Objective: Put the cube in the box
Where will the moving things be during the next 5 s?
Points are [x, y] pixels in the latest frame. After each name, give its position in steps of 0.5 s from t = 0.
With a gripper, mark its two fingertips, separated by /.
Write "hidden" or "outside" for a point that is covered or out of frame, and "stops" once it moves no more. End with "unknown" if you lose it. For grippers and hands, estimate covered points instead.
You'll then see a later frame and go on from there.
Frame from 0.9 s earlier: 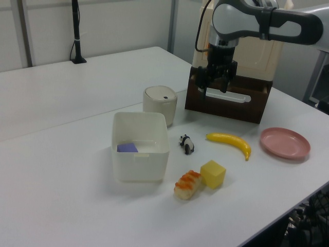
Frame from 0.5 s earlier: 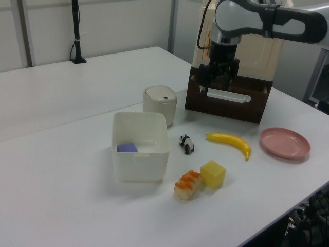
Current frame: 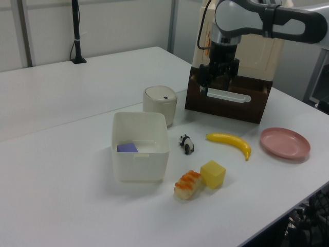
gripper: [224, 90]/[204, 96] [224, 90]/[205, 96] [226, 92]/[208, 99] [226, 92]/[208, 99] [232, 101]/[217, 109] [230, 125]/[216, 136] [240, 140]/[227, 152] [232, 146]/[219, 158] [225, 156]/[212, 168] [221, 162]/[208, 175] [219, 164]/[207, 176]

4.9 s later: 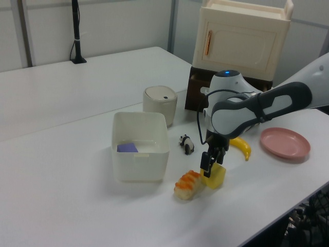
yellow cube: [213, 174] [212, 172] [207, 151] [194, 122] [167, 117] [152, 161] stops
gripper: [219, 163]/[207, 176] [216, 167]/[209, 175] [210, 147]/[203, 155] [203, 114]/[193, 118] [172, 112]/[160, 114] [168, 108]/[145, 111] [185, 104]/[163, 111] [220, 90]/[197, 94] [229, 94]/[208, 99] stops

